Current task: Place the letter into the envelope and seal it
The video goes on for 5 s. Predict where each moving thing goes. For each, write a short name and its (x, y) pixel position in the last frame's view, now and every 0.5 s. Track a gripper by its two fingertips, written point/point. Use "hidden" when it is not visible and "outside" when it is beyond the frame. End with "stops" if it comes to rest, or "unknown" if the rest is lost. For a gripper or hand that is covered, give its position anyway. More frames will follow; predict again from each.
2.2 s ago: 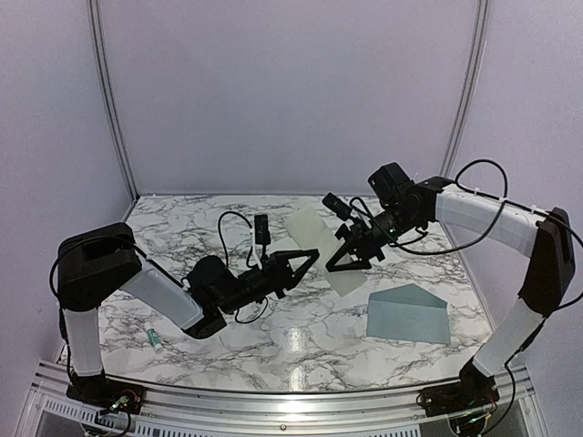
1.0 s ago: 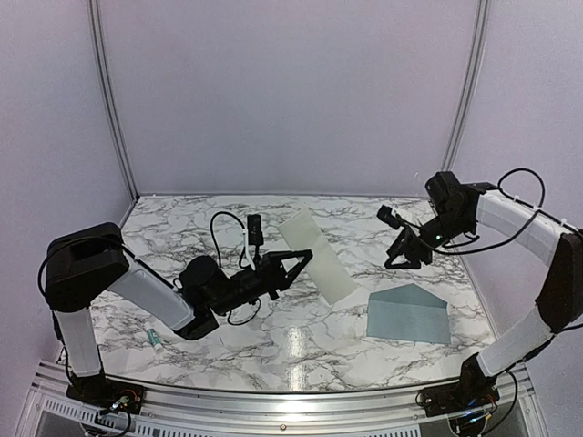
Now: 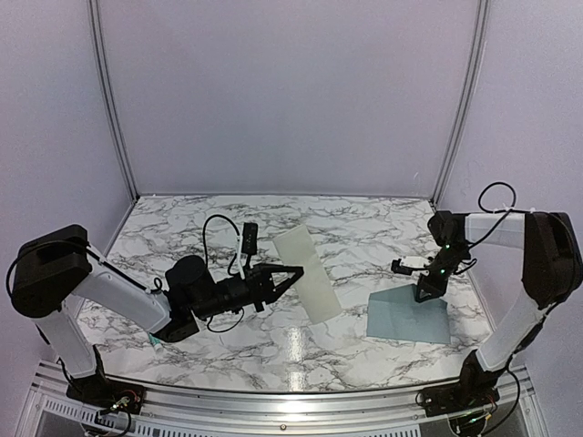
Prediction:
cream folded letter: (307, 273) (305, 269) (280, 258) (274, 254) (290, 249) (306, 245) (321, 241) (321, 243) (321, 243) (340, 250) (358, 270)
blue-grey envelope: (408, 316) (377, 310) (319, 313) (296, 316) stops
robot's left gripper: (302, 271)/(302, 271) (299, 266)/(299, 266) (267, 252)/(267, 252) (265, 256)/(265, 256) (294, 240)/(294, 240) (313, 246)/(313, 246) (314, 237)/(314, 237) (318, 240)/(318, 240) (312, 237)/(315, 237) (288, 246)/(300, 253) (288, 278)/(298, 289)
robot's right gripper: (418, 300)/(420, 294) (391, 292)/(391, 292) (319, 292)/(319, 292) (311, 290)/(311, 283) (364, 196)/(373, 174) (350, 234)/(347, 222) (336, 252)/(332, 241) (332, 251)/(330, 246) (330, 249)/(330, 249) (351, 249)/(351, 249) (368, 275)/(368, 275)

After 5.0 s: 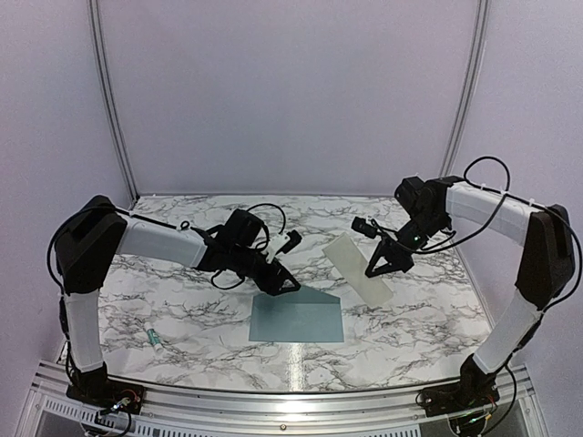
cream folded letter: (358, 269) (360, 274) (360, 274) (336, 259) (309, 277) (297, 293) (294, 293) (293, 297) (292, 301) (291, 304) (291, 307)
blue-grey envelope: (296, 316) (296, 316) (298, 318) (295, 301) (290, 307) (290, 320) stops
robot's left gripper: (288, 277)/(298, 287) (286, 290)/(291, 297) (290, 297)/(291, 299) (290, 288)/(290, 288) (284, 283)/(284, 283) (283, 299)/(283, 299) (286, 303)/(286, 303) stops
robot's right gripper: (367, 275)/(367, 275) (370, 278)/(370, 277) (370, 278)/(370, 278) (362, 274)/(362, 274) (319, 276)/(319, 276) (310, 297)/(310, 297) (308, 296)/(308, 296) (309, 302)/(309, 302) (309, 301)/(309, 301) (305, 307)/(305, 307) (305, 309)/(305, 309)

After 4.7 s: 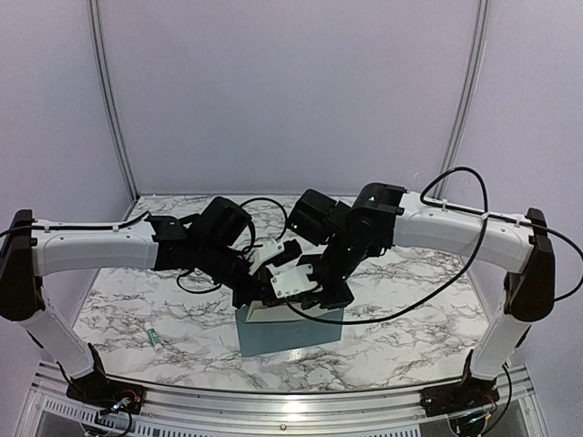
robot's right gripper: (305, 307)/(305, 307) (305, 312)/(304, 308) (301, 319)/(299, 312) (298, 316)/(298, 315) (299, 312)/(299, 311) (293, 309)/(293, 309) (297, 306)/(297, 305) (300, 304)/(300, 304) (296, 306)/(296, 305) (289, 316)/(287, 307) (282, 311)/(282, 311)

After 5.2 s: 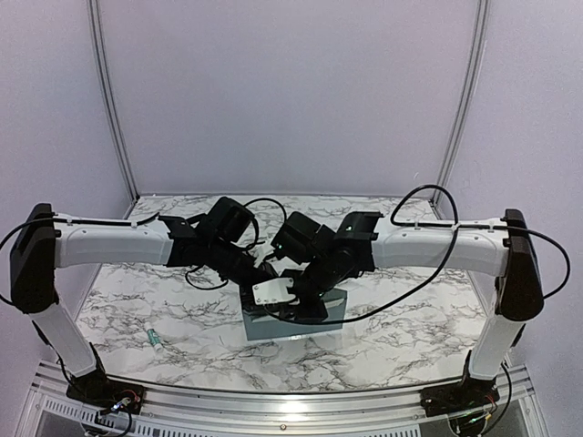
cream folded letter: (295, 310) (295, 307) (296, 303) (294, 309) (293, 314) (297, 310) (297, 310) (301, 314) (305, 317) (307, 317) (305, 312)
blue-grey envelope: (294, 309) (294, 309) (294, 310) (294, 308) (293, 309) (296, 303) (297, 303) (299, 312) (303, 315) (306, 313) (304, 308)
robot's left gripper: (290, 298)/(290, 298) (291, 298)/(291, 298) (290, 296)/(290, 296) (290, 297)/(290, 297) (290, 296)/(290, 296) (293, 293)/(293, 293) (293, 290)/(293, 290) (295, 286)/(295, 286) (295, 288)/(295, 288) (299, 285)/(299, 285) (299, 284)/(299, 284)
robot's right gripper: (282, 317)/(282, 317) (287, 317)/(285, 307) (293, 301)/(293, 300) (290, 305)/(290, 305) (290, 313)/(290, 313) (294, 309)/(294, 308) (293, 313)/(291, 306) (318, 302)/(313, 272) (313, 325)/(304, 292) (302, 329)/(293, 297) (299, 338)/(290, 307)

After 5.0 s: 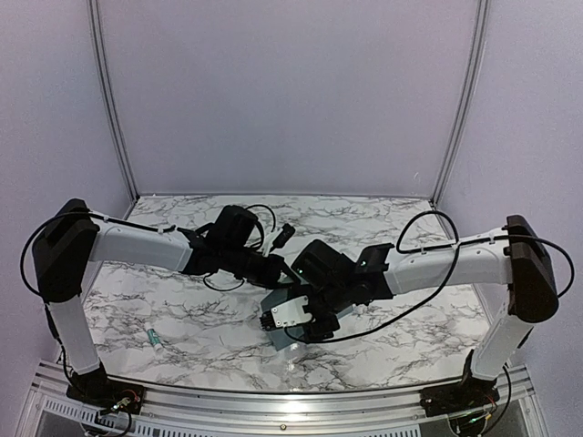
blue-grey envelope: (304, 308) (302, 306) (301, 305) (298, 300) (292, 282) (285, 302) (275, 303) (282, 297) stops
robot's left gripper: (299, 284)/(299, 284) (299, 283)/(299, 283) (297, 282)/(297, 282) (296, 280)/(296, 280) (274, 261)/(274, 261) (262, 291)/(262, 291) (250, 295)/(250, 295) (255, 290)/(262, 286) (231, 281)/(267, 277) (184, 261)/(224, 261) (142, 284)/(166, 276)
robot's right gripper: (299, 339)/(289, 307) (305, 329)/(297, 297) (309, 329)/(302, 298) (310, 307)/(308, 267) (331, 247)/(348, 210) (350, 234)/(369, 204) (345, 238)/(364, 210) (344, 251)/(361, 222) (345, 247)/(363, 218) (345, 250)/(363, 221) (344, 256)/(359, 228)

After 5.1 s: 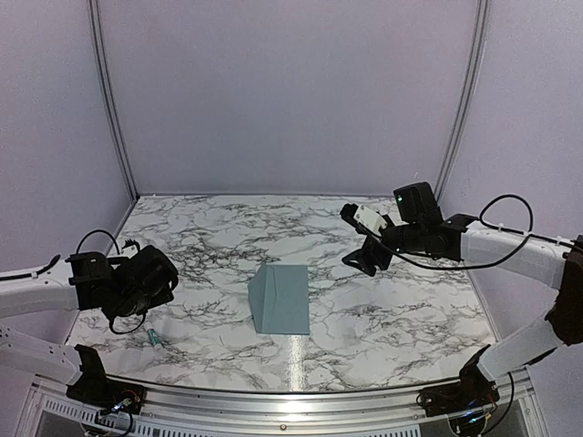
green and white glue stick: (155, 340) (155, 340) hidden hidden hidden (299, 250) (317, 258) (318, 263) (316, 268) (316, 273) (315, 275)
robot's left gripper: (142, 294)/(165, 285) (139, 337)/(155, 330) (152, 341)/(159, 337) (193, 315)/(199, 314) (254, 249)/(260, 249) (302, 256)/(306, 259) (315, 266)/(318, 270) (315, 269)/(318, 273) (314, 273)/(318, 277) (316, 273)/(322, 280) (314, 279)/(319, 285)
robot's right gripper: (343, 261)/(357, 232) (336, 271)/(348, 241) (337, 272)/(349, 241) (336, 275)/(348, 245) (334, 241)/(345, 218) (327, 244)/(328, 226) (332, 264)/(325, 253) (330, 262)/(326, 255) (327, 262)/(326, 260) (325, 267)/(324, 264) (325, 268)/(324, 266)

